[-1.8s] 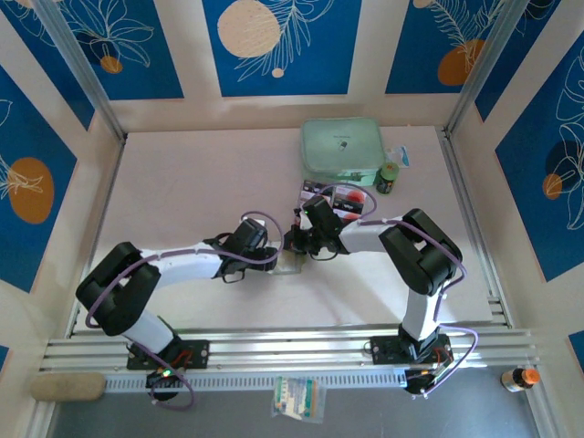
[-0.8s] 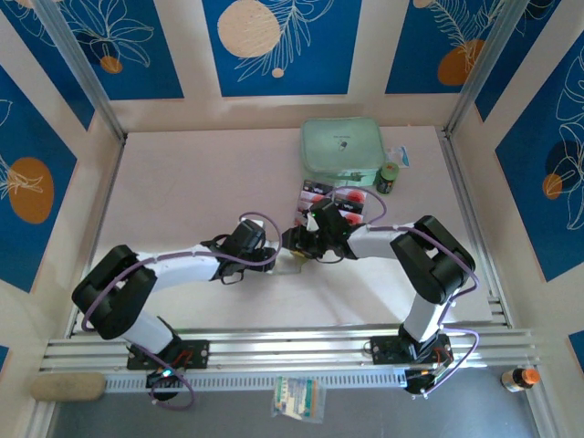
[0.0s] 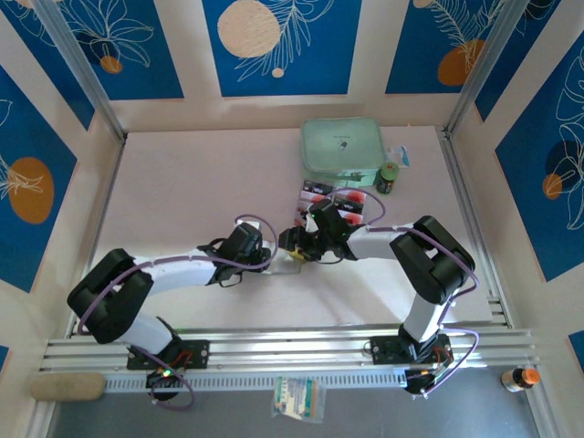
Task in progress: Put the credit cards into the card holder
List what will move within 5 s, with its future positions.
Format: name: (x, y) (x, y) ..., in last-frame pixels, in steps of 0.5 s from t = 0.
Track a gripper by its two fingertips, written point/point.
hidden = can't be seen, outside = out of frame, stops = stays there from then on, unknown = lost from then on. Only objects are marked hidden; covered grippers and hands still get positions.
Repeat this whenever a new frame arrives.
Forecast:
robot's left gripper: (249, 255)/(265, 256) (250, 254)/(265, 256) (247, 254)/(265, 256) (230, 244)/(261, 244) (223, 251)/(253, 251) (222, 258)/(253, 259) (217, 259)/(248, 260) (218, 258)/(249, 258) (225, 252)/(255, 253) (223, 257)/(254, 258) (222, 256)/(253, 258)
robot's right gripper: (279, 245)/(291, 251) (275, 244)/(287, 251) (271, 238)/(281, 246) (256, 234)/(266, 242) (247, 240)/(258, 249) (248, 234)/(258, 244) (260, 234)/(268, 240) (262, 246)/(265, 249) (262, 247)/(265, 249) (275, 240)/(278, 243) (301, 254)/(305, 256)

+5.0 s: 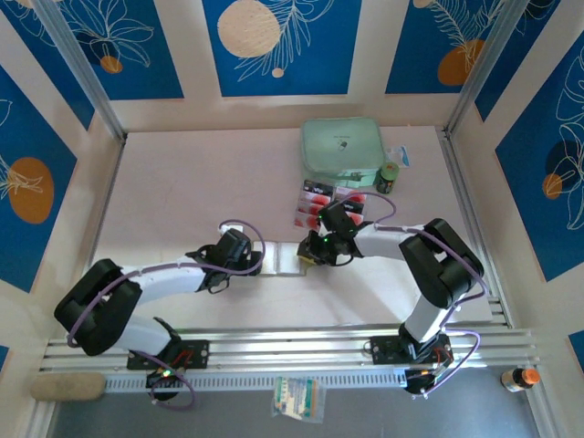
red and black credit card: (309, 218) (309, 218) (310, 219) (310, 219) (308, 218) hidden hidden (292, 224) (285, 241) (281, 253) (282, 252)
robot's right gripper: (301, 254)/(305, 256) (300, 247)/(307, 251) (299, 203)/(313, 199) (306, 216)/(317, 208) (307, 218)/(315, 210) (310, 214)/(311, 213) (309, 210)/(309, 210) (295, 211)/(295, 211) (288, 241)/(288, 241) (285, 250)/(285, 250) (283, 250)/(283, 250)

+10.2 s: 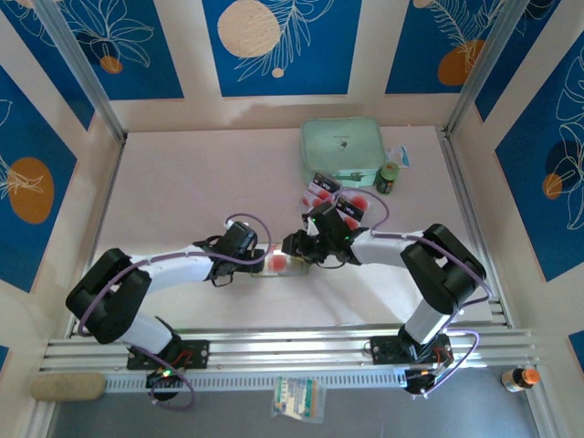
red and black credit card: (278, 258) (278, 258) (273, 259) (270, 259) (268, 259) (266, 259) stops
robot's left gripper: (227, 256)/(256, 258) (227, 256)/(256, 258) (226, 254)/(255, 255) (220, 261)/(249, 262) (220, 261)/(249, 262) (218, 259)/(248, 260) (216, 261)/(246, 262) (216, 261)/(246, 262) (209, 256)/(240, 255) (209, 256)/(240, 254) (213, 255)/(244, 253)
robot's right gripper: (284, 250)/(292, 253) (280, 254)/(281, 254) (271, 256)/(271, 256) (273, 252)/(273, 252) (274, 255)/(274, 255) (270, 255)/(270, 255) (271, 251)/(271, 251) (276, 259)/(276, 259) stops

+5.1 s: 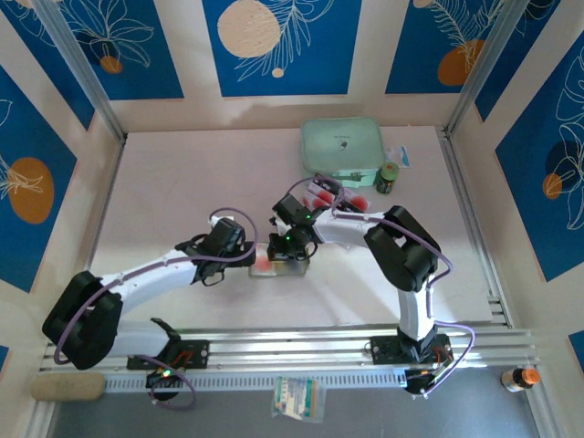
robot's left gripper: (216, 252)/(247, 250) (237, 235)/(268, 235) (256, 239)/(286, 241) (252, 247)/(282, 250) (246, 253)/(276, 257) (245, 254)/(275, 258) (249, 251)/(279, 255) (248, 257)/(275, 261) stops
robot's right gripper: (272, 259)/(272, 259) (288, 245)/(288, 245) (295, 249)/(295, 249) (296, 250)/(296, 250) (290, 253)/(290, 253) (287, 253)/(287, 253) (286, 253)/(286, 253) (285, 252)/(285, 252) (287, 247)/(298, 251) (283, 253)/(294, 257) (283, 254)/(294, 258)

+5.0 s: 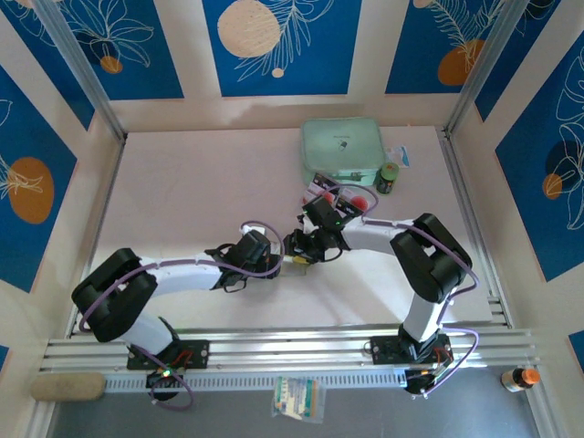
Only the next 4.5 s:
robot's left gripper: (246, 258)/(274, 262) (246, 258)/(274, 262) (246, 256)/(274, 260) (236, 247)/(267, 250) (223, 251)/(254, 251) (223, 257)/(253, 258) (226, 259)/(256, 260) (227, 255)/(257, 256) (227, 259)/(257, 261) (225, 261)/(255, 262)
robot's right gripper: (283, 254)/(295, 258) (284, 255)/(295, 259) (280, 250)/(290, 255) (268, 244)/(281, 249) (253, 241)/(268, 246) (251, 243)/(267, 248) (249, 242)/(264, 248) (248, 244)/(263, 250) (250, 242)/(264, 249) (262, 241)/(277, 246)

